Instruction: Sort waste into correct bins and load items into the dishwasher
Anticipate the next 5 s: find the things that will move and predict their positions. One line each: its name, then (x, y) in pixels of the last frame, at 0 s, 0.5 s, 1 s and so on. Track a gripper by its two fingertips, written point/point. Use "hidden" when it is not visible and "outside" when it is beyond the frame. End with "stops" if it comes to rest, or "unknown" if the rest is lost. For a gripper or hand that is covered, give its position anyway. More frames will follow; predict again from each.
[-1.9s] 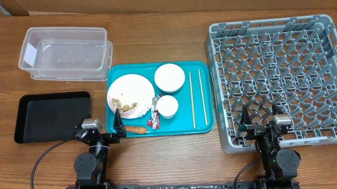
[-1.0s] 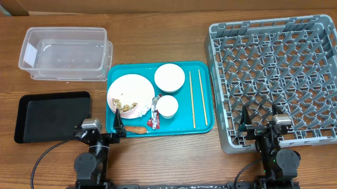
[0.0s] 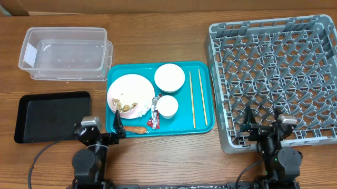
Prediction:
white cup: (167, 106) (167, 106) (167, 106) (167, 106) (168, 106) (169, 107) (170, 107) (173, 97) (187, 49) (209, 60) (214, 64)
robot's left gripper: (90, 114)/(117, 111) (89, 95)/(117, 91) (107, 82)/(135, 80) (147, 93)/(167, 93) (159, 105)/(162, 105) (159, 105)/(161, 105) (159, 105)/(161, 105) (160, 102)/(161, 102) (174, 49)/(174, 49) (195, 60)/(195, 60) (202, 63)/(202, 63)
robot's right gripper: (248, 107)/(275, 108) (257, 96)/(288, 100) (253, 89)/(283, 93) (250, 91)/(280, 95) (251, 94)/(280, 98) (251, 95)/(280, 100) (251, 95)/(280, 100) (256, 89)/(283, 95) (238, 60)/(254, 58) (216, 71)/(222, 56) (217, 71)/(219, 61)

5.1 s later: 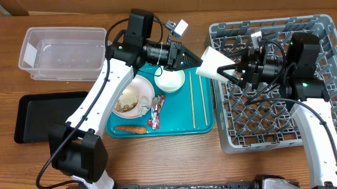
white cup: (215, 64) (215, 62) (216, 60) (218, 57) (240, 59) (291, 80) (316, 104) (311, 108) stops
white bowl: (170, 78) (170, 78) (170, 78) (170, 78) (170, 78) (170, 78) (170, 78) (170, 78) (170, 78) (170, 78) (172, 71)
robot's left gripper: (203, 62)/(203, 62) (204, 58)/(204, 58) (204, 56)/(204, 56) (202, 57)/(205, 55) (162, 63)/(175, 60) (139, 57)/(153, 56) (138, 57)/(152, 56) (137, 59)/(152, 57) (129, 71)/(145, 70) (116, 77)/(132, 74) (115, 77)/(132, 74)
robot's right gripper: (218, 71)/(219, 61) (217, 74)/(219, 60) (217, 72)/(219, 61) (217, 69)/(220, 60) (227, 70)/(238, 69) (303, 78)/(317, 91) (314, 102)/(326, 116) (313, 89)/(331, 110) (246, 38)/(266, 44) (178, 67)/(194, 66) (188, 74)/(188, 74)

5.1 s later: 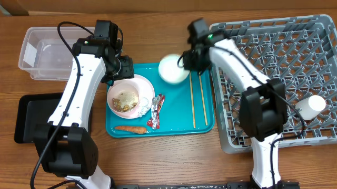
white bowl: (173, 69) (263, 15) hidden hidden (313, 63) (311, 63) stops
wooden chopstick: (192, 100) (192, 100) (192, 100) (192, 100) (192, 100) (192, 100) (192, 100) (194, 97) (206, 86) (217, 74) (230, 78)
robot's left gripper: (115, 77)/(132, 74) (115, 77)/(132, 74) (115, 76)/(132, 72) (116, 75)/(132, 71) (116, 75)/(133, 71) (116, 80)/(132, 75) (96, 94)/(113, 87) (85, 92)/(103, 83) (85, 92)/(104, 83) (85, 91)/(104, 82) (85, 90)/(105, 81)
robot's right gripper: (191, 66)/(191, 66) (307, 21)/(307, 21) outside outside (294, 68)/(315, 74) (259, 40)/(283, 49) (186, 81)/(209, 79) (186, 108)/(200, 105) (194, 109)/(197, 109) (194, 89)/(194, 89) (232, 91)/(232, 91)

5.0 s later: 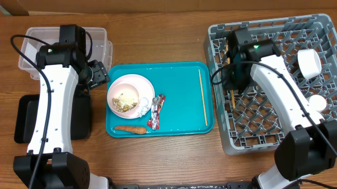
wooden chopstick: (231, 77) (228, 91) hidden hidden hidden hidden hidden hidden hidden hidden hidden
wooden chopstick: (203, 97) (203, 97) (203, 97) (202, 98) (206, 94) (246, 54) (243, 84) (235, 99) stops
red and silver wrapper: (155, 112) (155, 112) (155, 112) (155, 112) (155, 112) (155, 112) (155, 112) (155, 112) (157, 110) (161, 103) (131, 83)
robot's left gripper: (85, 90)/(105, 81) (85, 89)/(105, 80) (85, 89)/(105, 80) (85, 89)/(105, 80) (85, 89)/(105, 80) (108, 88)/(129, 82) (139, 101)/(162, 99) (152, 106)/(173, 107) (154, 106)/(168, 106) (159, 98)/(159, 98) (95, 44)/(95, 43)
robot's right gripper: (232, 89)/(232, 89) (226, 95)/(237, 93) (195, 81)/(209, 78) (197, 102)/(208, 101) (202, 103)/(202, 103) (244, 60)/(244, 60) (243, 90)/(252, 89) (240, 88)/(254, 88) (244, 80)/(258, 80) stops

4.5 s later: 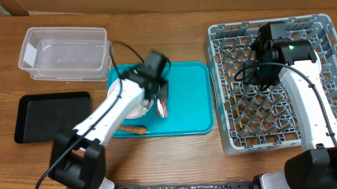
red and silver wrapper: (162, 102) (129, 81) (96, 60) hidden (88, 54) (88, 54) hidden (88, 54) stops
pink bowl: (124, 98) (124, 98) (124, 98) (124, 98) (124, 99) (121, 100) (101, 96) (86, 99) (78, 104) (75, 104) (76, 102)
rice and peanut shell scraps: hidden hidden (125, 102) (125, 102) (125, 103) (122, 104) (102, 100) (84, 102) (74, 109) (69, 119) (72, 119)
robot's left gripper: (158, 93)/(158, 93) (92, 43)/(92, 43) (79, 52)/(89, 46) (132, 81)/(144, 78) (135, 96)/(146, 92) (137, 96)/(137, 96) (119, 88)/(120, 88) (95, 90)/(96, 90) (82, 98)/(82, 98) (70, 97)/(70, 97) (68, 94)/(68, 94)

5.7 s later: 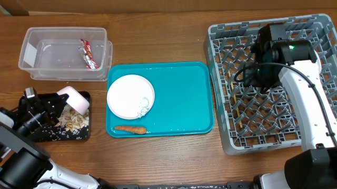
pink bowl: (74, 101) (80, 94) (96, 84) (154, 70) (176, 83) (178, 86) (179, 87) (179, 88) (190, 86) (240, 67) (291, 49)
robot's left gripper: (69, 95)/(69, 95) (68, 93)/(68, 93) (90, 78)/(90, 78) (163, 68)/(163, 68) (190, 91)/(192, 92) (152, 81)/(168, 81) (111, 79)/(135, 72) stops
robot's right gripper: (245, 83)/(259, 83) (245, 83)/(259, 83) (245, 84)/(259, 83) (245, 84)/(259, 84) (245, 84)/(259, 84) (235, 68)/(250, 68) (192, 66)/(206, 63) (189, 87)/(197, 87) (197, 90)/(197, 90) (290, 26)/(290, 26) (323, 45)/(323, 45)

